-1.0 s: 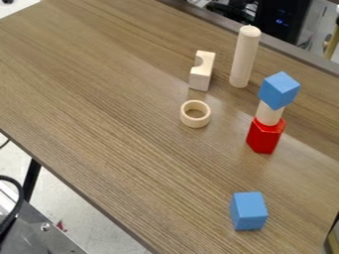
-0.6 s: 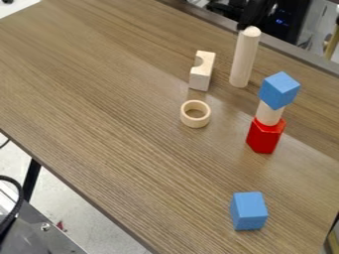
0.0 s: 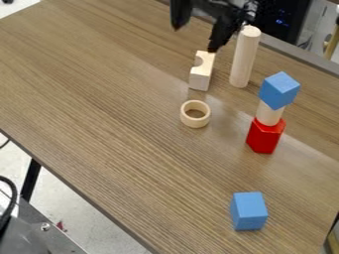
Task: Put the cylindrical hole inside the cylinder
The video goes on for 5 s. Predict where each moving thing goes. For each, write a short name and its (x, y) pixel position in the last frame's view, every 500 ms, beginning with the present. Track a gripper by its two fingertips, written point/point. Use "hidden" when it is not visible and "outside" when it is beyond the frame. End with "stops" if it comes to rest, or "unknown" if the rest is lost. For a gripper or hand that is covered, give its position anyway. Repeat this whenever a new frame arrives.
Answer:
wooden ring: (195, 113) (195, 113) (195, 113) (195, 113) (195, 113) (189, 104) (191, 21) hidden hidden (249, 16) (250, 20)
black robot gripper: (176, 29)/(211, 51) (179, 74)/(210, 93) (184, 98)/(212, 119) (182, 101)/(210, 122) (173, 109)/(200, 130) (170, 103)/(196, 120) (170, 23)/(201, 39) outside outside (228, 18)/(254, 32) (229, 21)/(253, 36)

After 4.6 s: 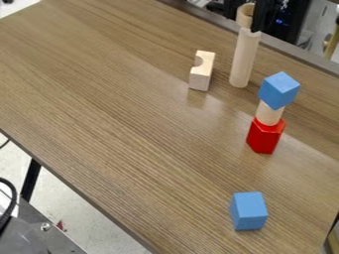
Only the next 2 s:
wooden ring: (249, 16) (250, 21) (251, 25) (248, 39) (240, 77)
black robot gripper: (228, 18)/(254, 32) (229, 22)/(253, 37) (229, 25)/(253, 40) (227, 27)/(251, 43) (220, 29)/(247, 48)

